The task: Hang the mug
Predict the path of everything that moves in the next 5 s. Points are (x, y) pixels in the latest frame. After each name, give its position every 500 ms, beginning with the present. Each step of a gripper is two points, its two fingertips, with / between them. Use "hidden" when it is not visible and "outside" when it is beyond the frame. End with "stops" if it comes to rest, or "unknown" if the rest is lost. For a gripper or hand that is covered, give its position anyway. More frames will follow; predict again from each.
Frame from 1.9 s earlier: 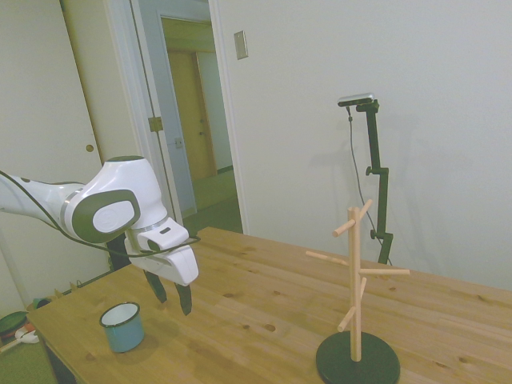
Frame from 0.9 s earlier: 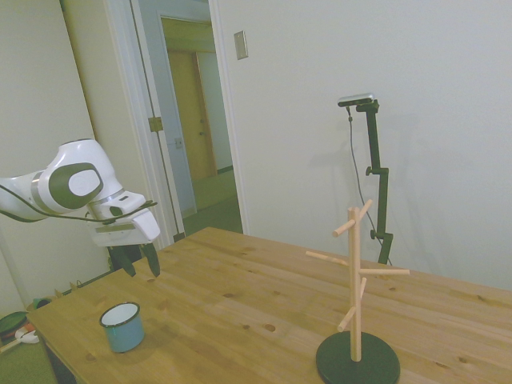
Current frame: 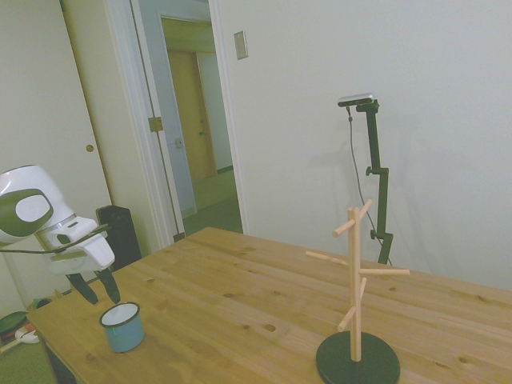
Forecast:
blue enamel mug: (122, 327) (122, 327) (123, 327) (123, 326) (124, 324) (122, 322) (132, 319) (153, 322) (184, 315) (212, 310) (230, 304)
gripper: (116, 298)/(95, 299) (115, 310)/(94, 311) (119, 318)/(96, 319) (128, 312)/(104, 313) (118, 312)/(102, 313) (117, 313)/(109, 313) (120, 313)/(119, 313) (146, 313)/(146, 313) (182, 302)/(182, 302) (208, 295)/(208, 295) (225, 290)/(225, 290)

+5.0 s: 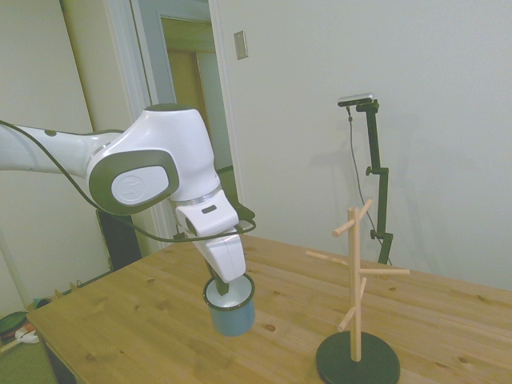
blue enamel mug: (230, 304) (246, 307) (269, 292) (278, 282) (290, 279) (291, 276) (296, 276) (302, 281) (311, 284) (319, 284) (322, 291)
gripper: (225, 290)/(225, 290) (241, 294)/(241, 294) (258, 278)/(258, 278) (267, 269)/(267, 269) (278, 266)/(278, 266) (280, 262)/(280, 262) (282, 260)/(282, 260) (290, 267)/(290, 267) (299, 275)/(299, 275) (303, 269)/(303, 269) (308, 276)/(308, 276)

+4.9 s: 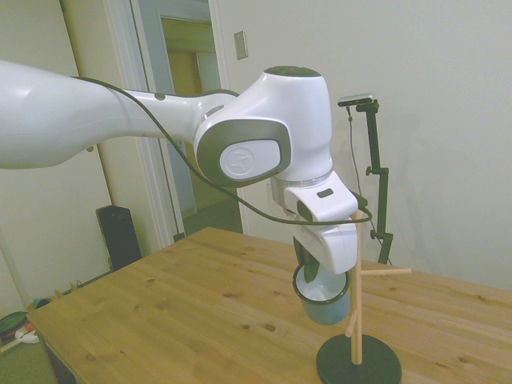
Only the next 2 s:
gripper: (308, 276)/(308, 276) (309, 276)/(309, 276) (309, 277)/(309, 277) (315, 283)/(305, 272) (316, 282)/(295, 258)

